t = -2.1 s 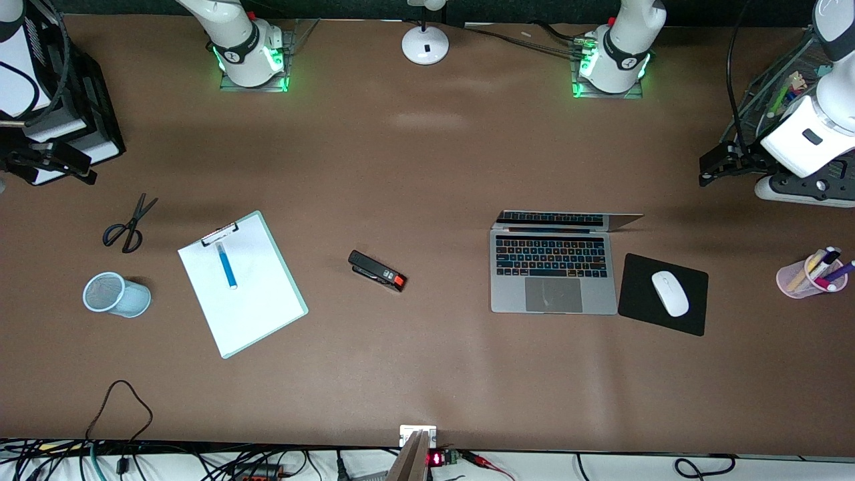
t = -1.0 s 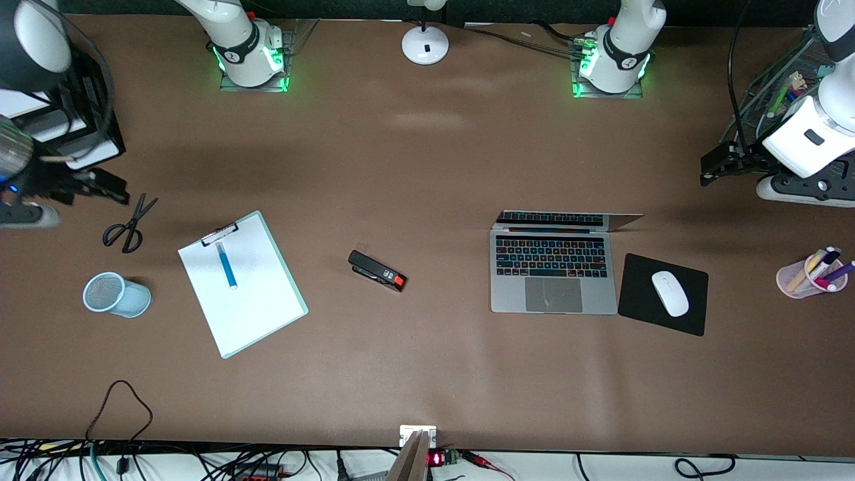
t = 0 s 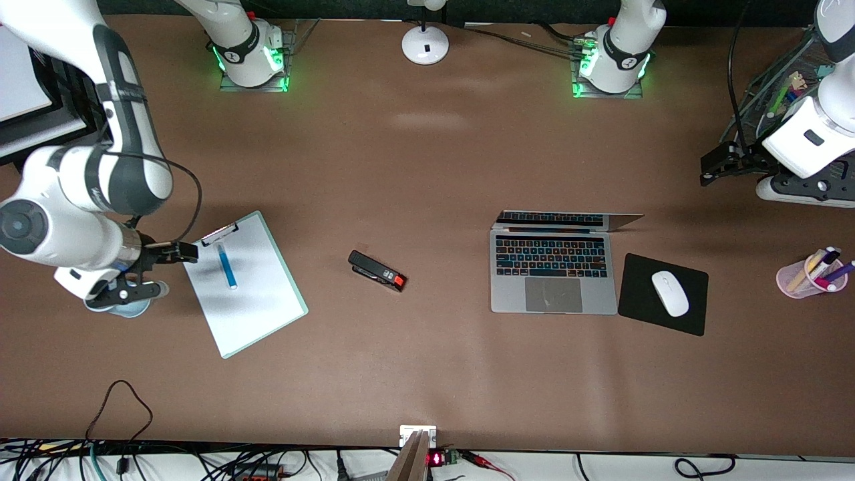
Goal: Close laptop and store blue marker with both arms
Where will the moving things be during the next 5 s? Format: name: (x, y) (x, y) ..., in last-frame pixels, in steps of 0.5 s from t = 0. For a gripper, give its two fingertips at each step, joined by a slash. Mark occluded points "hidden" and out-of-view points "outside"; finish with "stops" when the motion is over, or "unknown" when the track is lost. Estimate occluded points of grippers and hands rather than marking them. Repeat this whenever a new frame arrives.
robot's left gripper: (702, 183)/(755, 188) (690, 187)/(741, 193) (698, 184)/(717, 186) (698, 176)/(699, 176) (638, 172)/(638, 172) (584, 182)/(584, 183) (569, 213)/(569, 213) (571, 251)/(572, 251) (560, 280)/(560, 280) (551, 285)/(551, 285) (546, 285)/(546, 285)
robot's right gripper: (151, 267)/(192, 259) (177, 281)/(216, 271) (196, 287)/(231, 275) (210, 288)/(241, 275) (216, 286)/(236, 278) (222, 286)/(238, 278) (226, 286)/(236, 282) (229, 286)/(236, 283) (229, 287)/(236, 284) (219, 301)/(226, 298) (168, 307)/(175, 302)

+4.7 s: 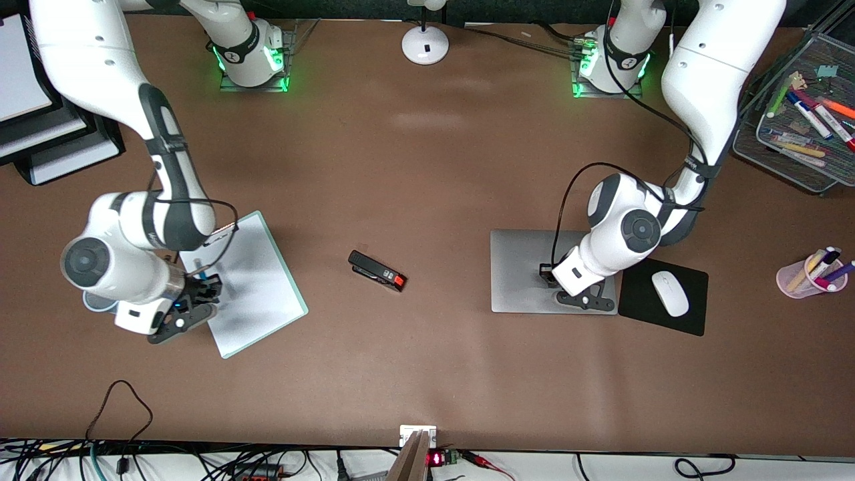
robot's left gripper: (548, 285)/(548, 285) (547, 286)/(547, 286) (564, 279)/(567, 280) (598, 254)/(626, 258) (622, 229)/(669, 235) (670, 194)/(724, 204) (691, 185)/(742, 195) stops
robot's right gripper: (207, 305)/(214, 301) (153, 308)/(159, 302) (138, 303)/(143, 295) (108, 291)/(112, 283) (91, 291)/(96, 283) (92, 294)/(97, 287) (102, 295)/(106, 287) (106, 301)/(110, 294) (108, 303)/(112, 295) (109, 302)/(113, 295) (115, 295)/(118, 288)

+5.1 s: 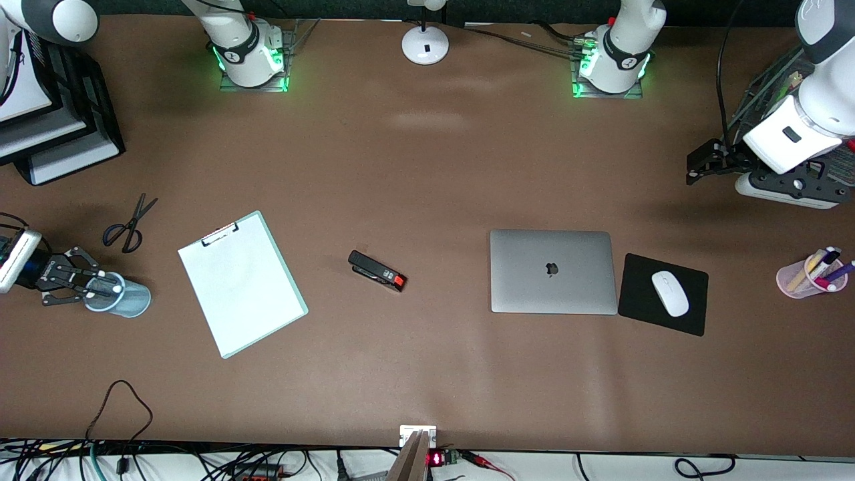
robot's right gripper: (113, 296)/(119, 285) (85, 308)/(104, 271) (65, 304)/(83, 261) (66, 301)/(85, 253) (113, 296)/(132, 249) (145, 278)/(173, 236) (147, 245)/(188, 217) (127, 221)/(174, 213) (40, 198)/(92, 200) (36, 190)/(87, 192) (30, 164)/(83, 166)

